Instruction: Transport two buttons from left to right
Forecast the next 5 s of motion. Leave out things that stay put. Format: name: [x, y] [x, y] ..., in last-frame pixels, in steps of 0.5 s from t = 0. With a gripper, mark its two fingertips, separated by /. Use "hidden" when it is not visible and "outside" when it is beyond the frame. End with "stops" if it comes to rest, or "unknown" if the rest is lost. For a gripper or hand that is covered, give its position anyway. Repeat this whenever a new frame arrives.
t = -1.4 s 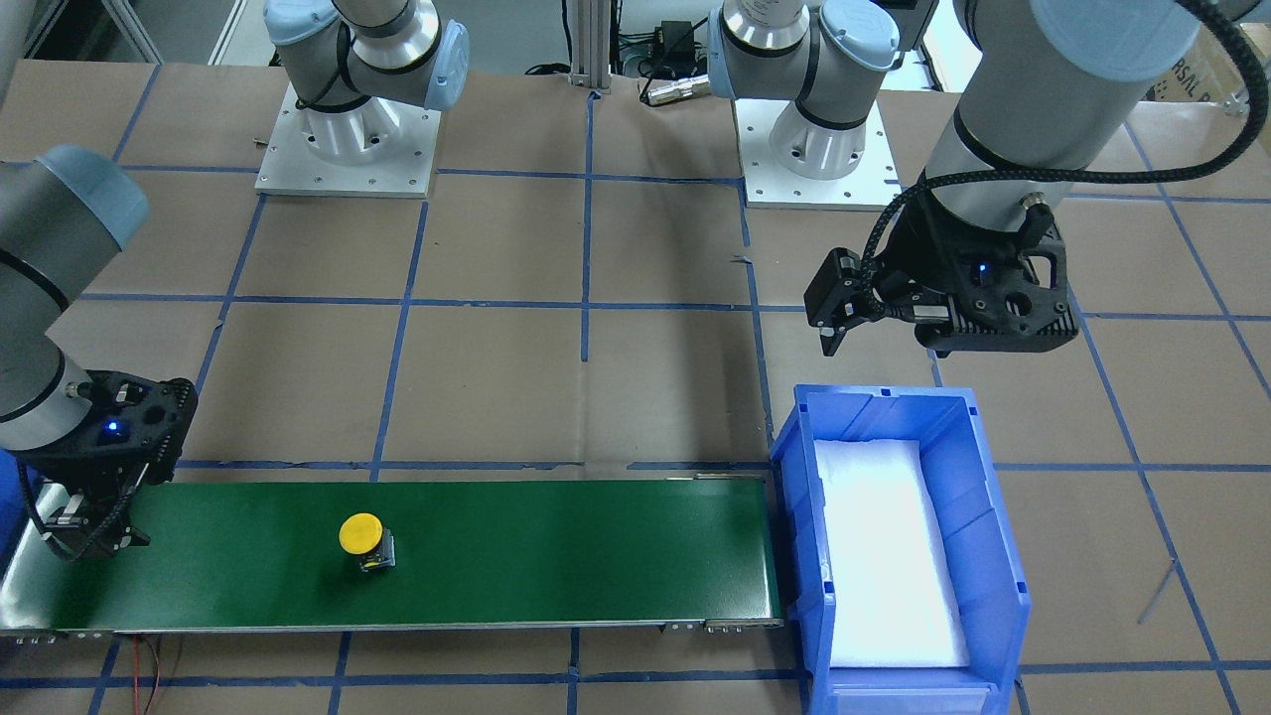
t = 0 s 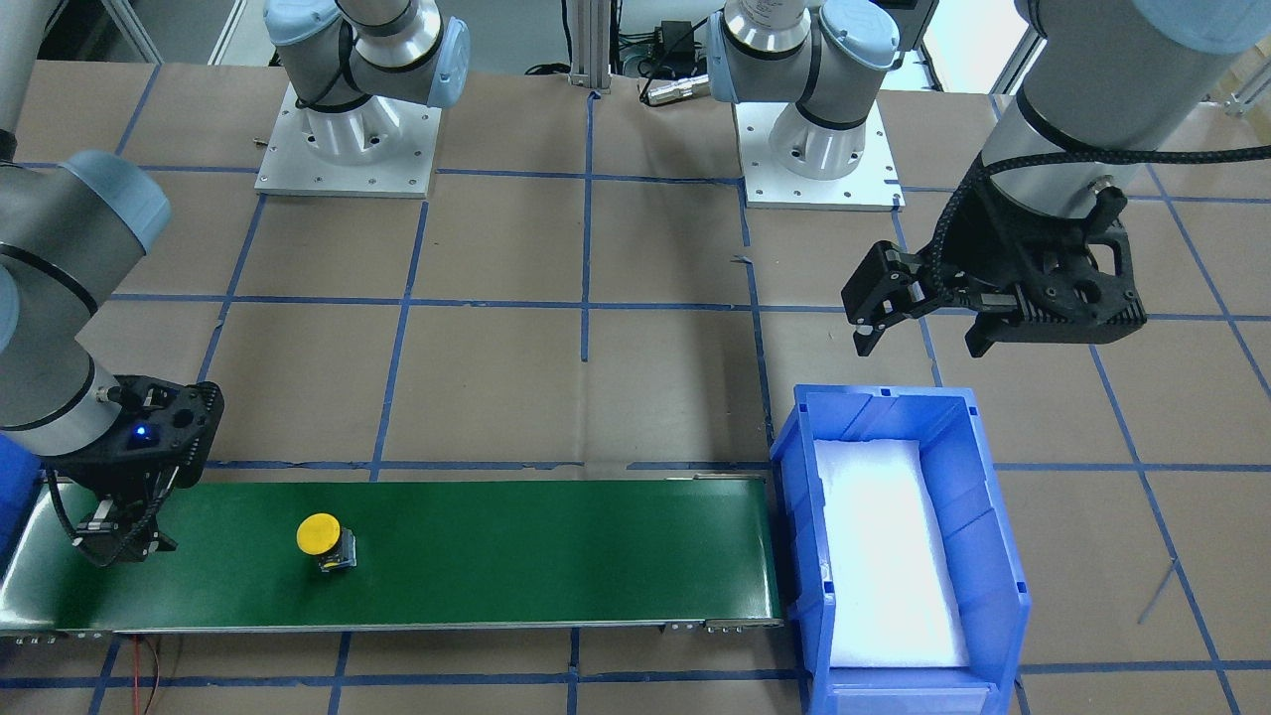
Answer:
yellow push button: [326, 542] [312, 542] [299, 542] [286, 542] [272, 542] [259, 542] [246, 542] [233, 542] [220, 542] [207, 542] [196, 543]
robot's left gripper: [965, 350]/[863, 349] [974, 350]/[872, 349] [973, 353]/[872, 351] [971, 355]/[871, 353] [974, 352]/[873, 351] [972, 343]/[871, 342] [974, 334]/[872, 333] [980, 326]/[878, 325] stops
robot's right gripper: [195, 460]/[166, 542] [195, 461]/[166, 543] [193, 469]/[165, 551] [176, 489]/[147, 574] [173, 496]/[143, 582] [179, 493]/[148, 578] [182, 491]/[153, 576] [184, 491]/[155, 575] stops

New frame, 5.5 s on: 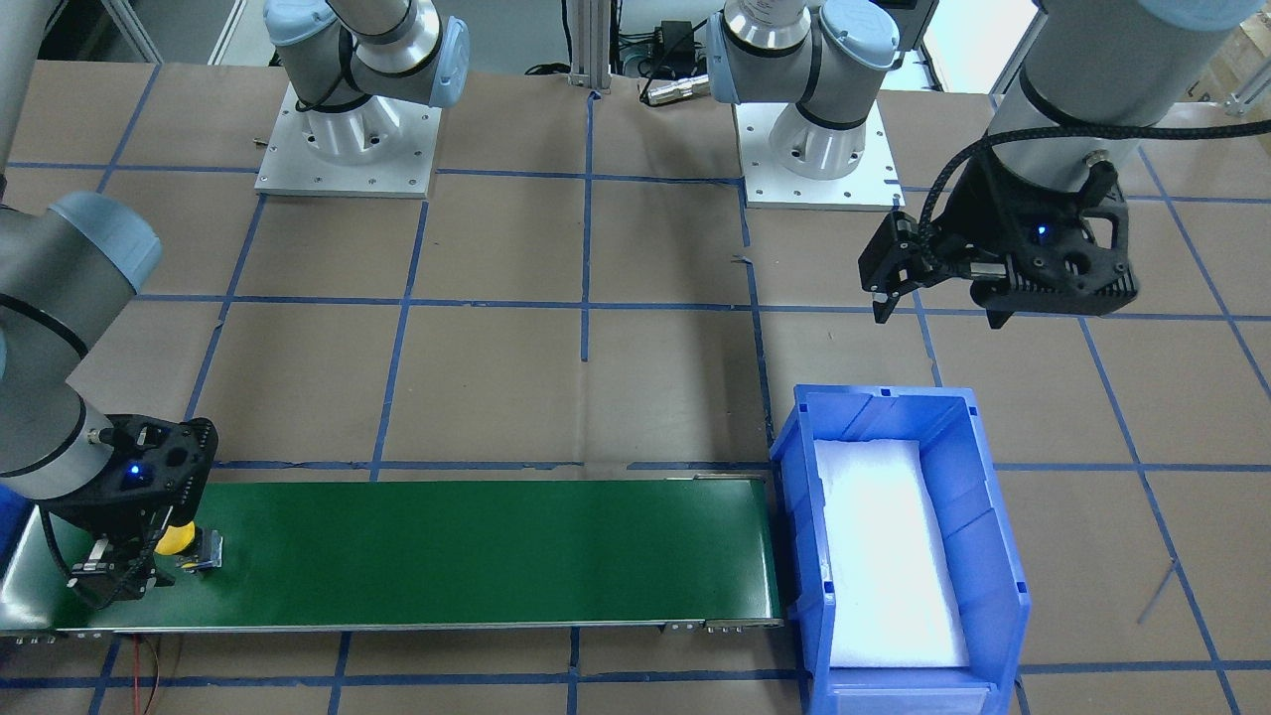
robot's left gripper: [981, 321]/[878, 317] [891, 301]/[794, 288] [870, 297]/[772, 279] [923, 293]/[820, 280] [931, 308]/[826, 293] [930, 298]/[825, 283] [918, 265]/[815, 249] [913, 257]/[811, 238] [916, 292]/[815, 273] [910, 317]/[811, 302] [908, 318]/[810, 313]
robot's right gripper: [192, 493]/[164, 577] [183, 507]/[163, 568] [158, 525]/[146, 557] [53, 520]/[33, 554] outside outside outside outside outside outside outside

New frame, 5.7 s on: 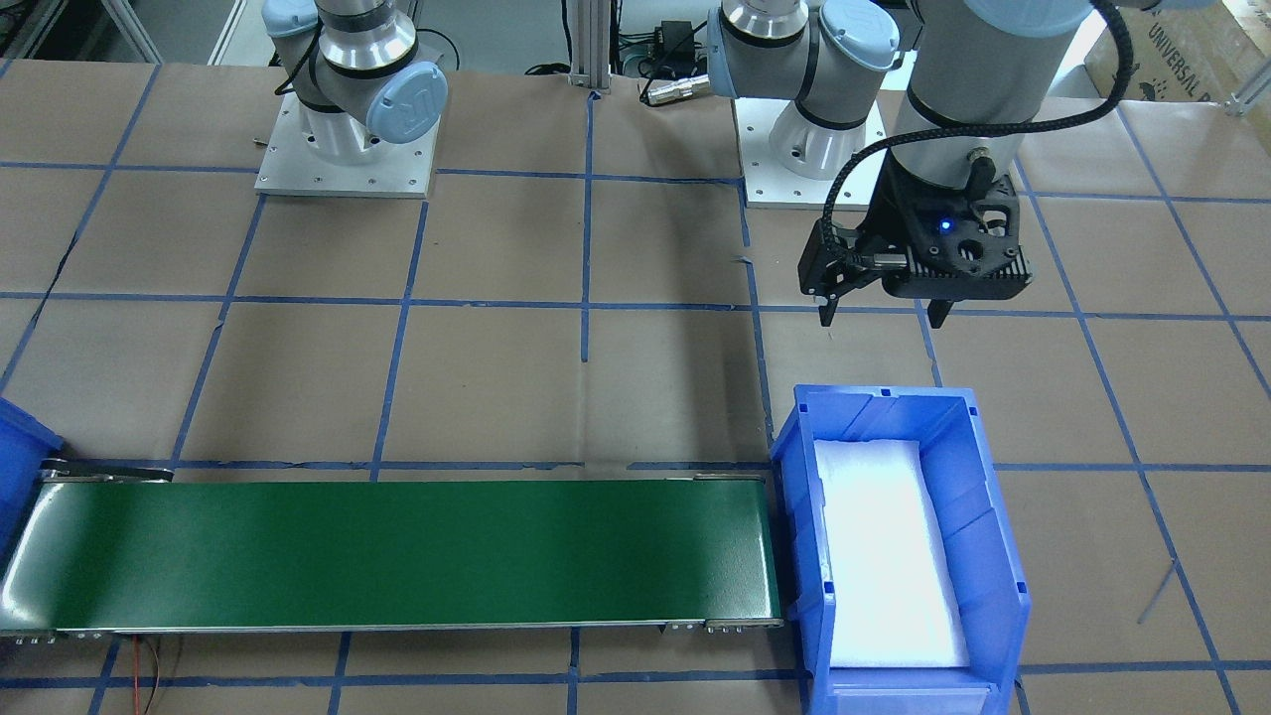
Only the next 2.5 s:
robot's left gripper: [925, 322]/[826, 320] [964, 327]/[865, 328] [986, 330]/[888, 333] [996, 331]/[897, 335] stops
robot's right gripper: outside outside [82, 226]/outside [273, 269]/[163, 319] [307, 276]/[190, 302] [297, 262]/[182, 265]

